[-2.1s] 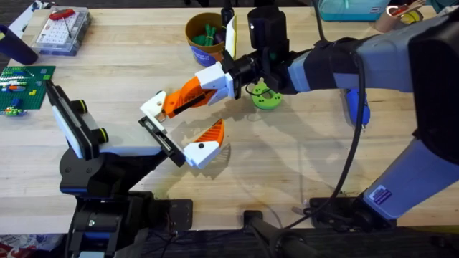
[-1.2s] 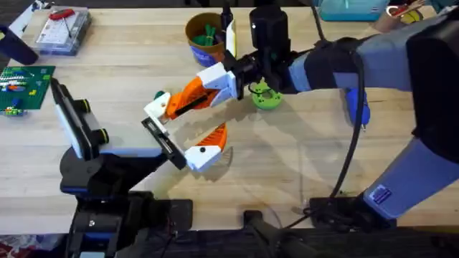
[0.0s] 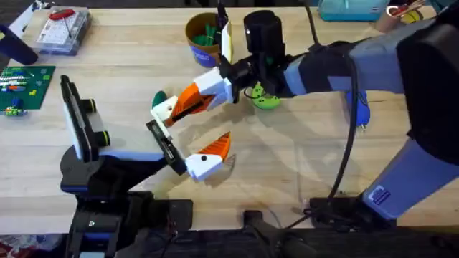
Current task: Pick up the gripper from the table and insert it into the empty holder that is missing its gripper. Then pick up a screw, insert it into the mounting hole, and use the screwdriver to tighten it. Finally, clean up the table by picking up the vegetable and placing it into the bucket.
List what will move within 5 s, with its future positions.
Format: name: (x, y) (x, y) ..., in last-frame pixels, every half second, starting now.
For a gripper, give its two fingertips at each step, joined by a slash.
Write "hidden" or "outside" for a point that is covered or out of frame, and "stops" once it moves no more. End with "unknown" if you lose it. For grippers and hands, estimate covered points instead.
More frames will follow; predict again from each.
orange gripper finger: (185, 108) (185, 108) (185, 108) (193, 115) (195, 117) stops
left gripper: (204, 102)/(230, 131) (204, 102)/(230, 131) (204, 102)/(230, 131) (214, 112)/(235, 145) (217, 114)/(237, 148) stops
right gripper: (174, 110)/(178, 117) (174, 110)/(178, 117) (174, 110)/(178, 117) (172, 96)/(186, 112) (176, 91)/(188, 108) (197, 77)/(204, 96) (212, 90)/(217, 108) (215, 97)/(219, 112) (210, 103)/(215, 115) (205, 109)/(211, 119) (204, 111)/(211, 118)

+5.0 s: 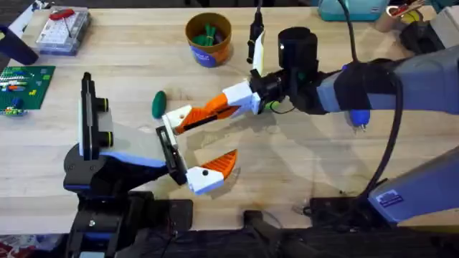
left gripper: (217, 116)/(237, 149) (217, 116)/(237, 149) (214, 113)/(235, 145) (213, 112)/(235, 146) (213, 111)/(235, 147) (213, 111)/(235, 147) (213, 111)/(235, 148) (213, 111)/(235, 148) (217, 115)/(236, 153) (221, 120)/(238, 159) (222, 121)/(239, 160)
right gripper: (204, 111)/(211, 118) (204, 112)/(211, 118) (201, 110)/(207, 117) (199, 109)/(206, 116) (199, 108)/(205, 115) (198, 107)/(205, 114) (199, 107)/(205, 114) (199, 107)/(204, 114) (195, 103)/(204, 114) (197, 90)/(209, 105) (208, 66)/(219, 81)

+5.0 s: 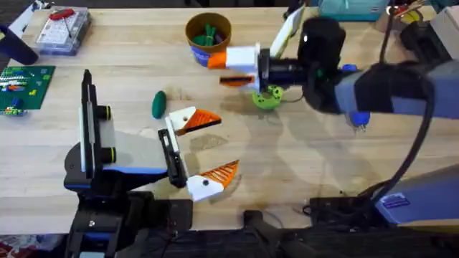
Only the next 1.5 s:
right gripper: (208, 66)/(219, 81) (241, 27)/(270, 32) (268, 57)/(290, 62) (295, 86)/(310, 93)

